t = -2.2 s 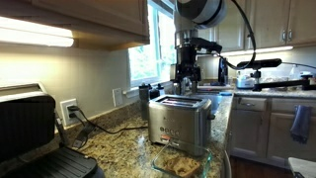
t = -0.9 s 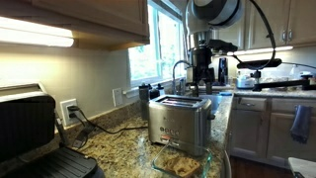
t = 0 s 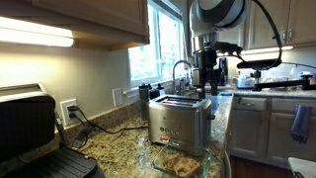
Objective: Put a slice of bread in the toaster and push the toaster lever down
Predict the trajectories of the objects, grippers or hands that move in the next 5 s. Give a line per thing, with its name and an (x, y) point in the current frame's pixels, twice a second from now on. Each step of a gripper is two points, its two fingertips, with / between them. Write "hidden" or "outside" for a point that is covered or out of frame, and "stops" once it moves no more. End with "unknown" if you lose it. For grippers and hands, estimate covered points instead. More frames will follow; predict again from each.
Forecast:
gripper: (214, 95)/(203, 99) (220, 100)/(209, 104) (219, 98)/(210, 102) (214, 94)/(206, 98) (214, 95)/(208, 100) (216, 95)/(209, 99) (214, 95)/(208, 100) (213, 96)/(207, 101) (218, 99)/(212, 104) stops

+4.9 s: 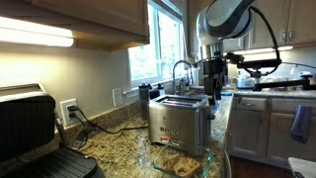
gripper: (218, 100)/(212, 105) (218, 100)/(212, 105) (224, 99)/(218, 103) (234, 101)/(231, 106) (240, 101)/(239, 105) (241, 100)/(241, 105) (239, 103)/(239, 108) (234, 103)/(234, 108) (232, 103)/(232, 108) (230, 104)/(230, 110) (228, 104)/(228, 109)

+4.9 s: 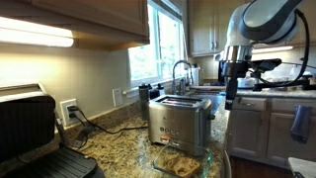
gripper: (228, 104)/(228, 109) (228, 104)/(228, 109) (227, 107)/(227, 110) (226, 109)/(226, 110) (225, 110)/(225, 110) (224, 111)/(224, 111) (223, 112)/(223, 112) (219, 112)/(219, 112) (216, 113)/(216, 113) (213, 113)/(213, 113) (212, 113)/(212, 113)

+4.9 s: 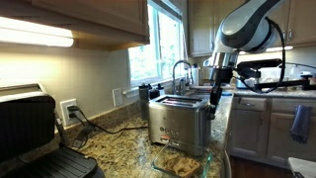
black toaster lever: (211, 117) (211, 118) (211, 119) (211, 121) (211, 123) (211, 126) (210, 131) stops
gripper: (212, 113)/(212, 113) (212, 115)/(212, 115) (212, 116)/(212, 117) (212, 119)/(212, 120) (212, 121)/(212, 121) (212, 123)/(212, 123) (212, 129)/(212, 129) (212, 129)/(212, 129) (212, 129)/(212, 129) (221, 128)/(221, 129) (232, 130)/(232, 130)

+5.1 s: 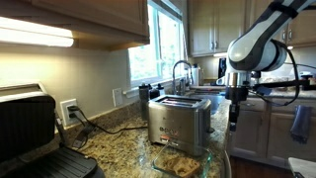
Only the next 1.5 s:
gripper: (233, 130)/(233, 130) (236, 124)/(236, 124) (239, 116)/(239, 116) (244, 111)/(244, 111)

